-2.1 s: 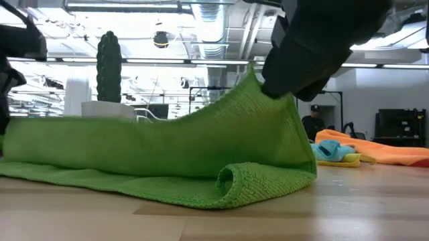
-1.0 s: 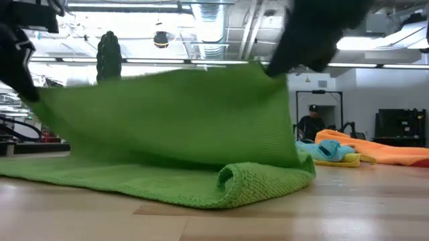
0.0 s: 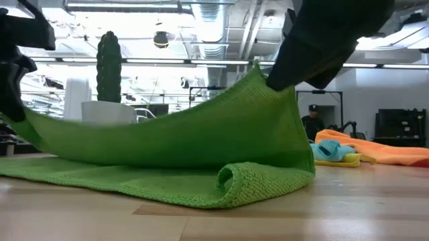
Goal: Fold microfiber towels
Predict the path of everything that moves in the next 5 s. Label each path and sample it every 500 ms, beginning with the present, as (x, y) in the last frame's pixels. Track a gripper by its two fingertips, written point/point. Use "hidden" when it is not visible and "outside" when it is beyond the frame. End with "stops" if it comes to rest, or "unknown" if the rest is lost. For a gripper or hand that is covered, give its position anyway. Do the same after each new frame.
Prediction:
green microfiber towel: (161, 150) (160, 149) (162, 150) (164, 151) (157, 171) (154, 174) stops
robot's left gripper: (19, 119)/(19, 119) outside outside outside outside outside outside (29, 144)/(25, 144) (44, 158)/(43, 158) (48, 158)/(47, 159) (48, 158)/(47, 159)
robot's right gripper: (275, 88)/(275, 89) (284, 85)/(283, 86) (297, 81)/(295, 84) (305, 79)/(301, 84) (318, 73)/(308, 85) (324, 68)/(306, 90) (323, 67)/(303, 92) (318, 105)/(306, 120) (386, 135)/(364, 143) (335, 165)/(320, 172) (240, 141)/(241, 146)

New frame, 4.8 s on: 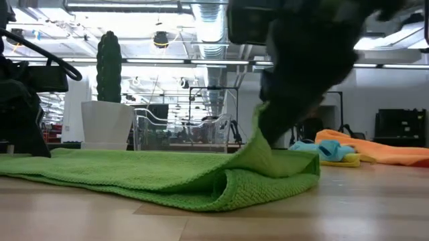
robot's right gripper: (260, 142)/(258, 149) (245, 88)/(242, 103) (310, 136)/(274, 142) (359, 176)/(296, 169) (328, 220)/(298, 208) (250, 123)/(248, 124) (219, 131)/(219, 136) (241, 70)/(231, 96) (300, 128)/(261, 138) (334, 202)/(283, 190) (321, 196)/(304, 192)

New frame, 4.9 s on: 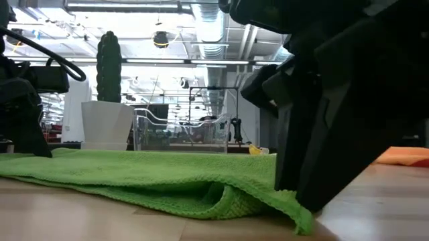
robot's right gripper: (320, 210)/(293, 201) (250, 124)/(248, 126) (213, 132)/(213, 135) (212, 134)/(216, 143) (236, 56)/(228, 80) (250, 142)/(237, 151) (279, 208)/(258, 204) (304, 170)/(283, 174) outside/(397, 184) (293, 62)/(277, 84) (186, 90)/(189, 102)

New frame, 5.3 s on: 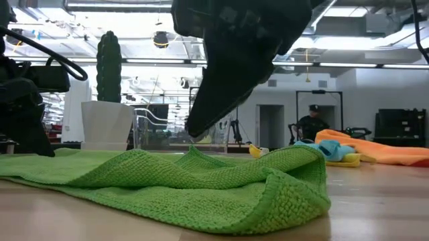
green microfiber towel: (166, 183) (166, 183) (166, 183) (166, 183) (166, 184) (168, 184) (169, 185) (169, 185) (170, 185) (174, 185) (176, 187)
robot's left gripper: (51, 156)/(52, 156) (51, 156)/(52, 156) (52, 156)/(52, 156) (51, 156)/(51, 157) (51, 156)/(51, 157) (51, 156)/(51, 157) (43, 157)/(43, 156) (83, 100)/(84, 96) (92, 135)/(93, 135) (94, 160)/(95, 161) (99, 160)/(101, 161)
robot's right gripper: (191, 130)/(193, 134) (191, 134)/(191, 136) (197, 147)/(197, 148) (196, 148)/(196, 148) (203, 132)/(203, 132) (269, 68)/(264, 75) (223, 5)/(221, 41) (169, 88)/(176, 95) (230, 171)/(231, 171) (245, 170)/(246, 171) (256, 164)/(258, 165)

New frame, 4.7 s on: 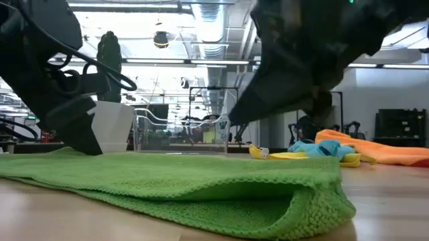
green microfiber towel: (176, 186) (177, 187) (177, 187) (184, 188) (186, 189) (187, 187) (187, 184) (188, 180) (185, 177) (206, 181) (209, 182)
robot's left gripper: (99, 158)/(101, 159) (100, 160)/(102, 161) (137, 94)/(139, 91) (179, 111)/(179, 110) (187, 163)/(187, 163) (190, 165)/(190, 165) (191, 165)/(191, 165) (197, 161)/(197, 161) (198, 160)/(198, 160) (207, 129)/(207, 129) (197, 126)/(197, 126)
robot's right gripper: (234, 122)/(235, 124) (271, 187)/(272, 187) (266, 187)/(268, 187) (286, 163)/(287, 163) (329, 164)/(330, 165) (322, 102)/(322, 103) (340, 182)/(341, 183) (286, 106)/(287, 107) (256, 177)/(257, 177) (278, 132)/(280, 133) (350, 148)/(350, 150)

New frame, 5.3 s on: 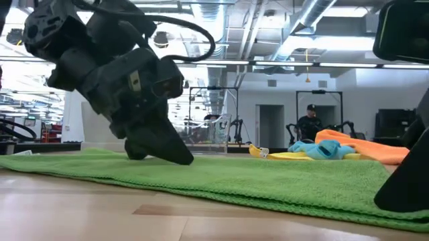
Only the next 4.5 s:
green microfiber towel: (211, 182) (211, 182) (211, 182) (213, 180) (219, 176) (212, 167) (181, 163) (162, 161) (158, 164) (156, 164)
robot's left gripper: (190, 164)/(190, 164) (201, 128)/(201, 128) (202, 118)/(202, 118) (202, 121)/(202, 121) (202, 121)/(202, 121) (200, 120)/(200, 120) (199, 123)/(199, 123) (195, 129)/(195, 129) (192, 131)/(192, 131) (188, 125)/(188, 125)
robot's right gripper: (412, 228)/(409, 229) (351, 63)/(350, 69) (344, 129)/(336, 134) (355, 180)/(341, 176) (361, 162)/(360, 162) (308, 114)/(308, 115) (252, 108)/(252, 109) (236, 112)/(237, 114) (224, 139)/(225, 140) (216, 128)/(223, 139)

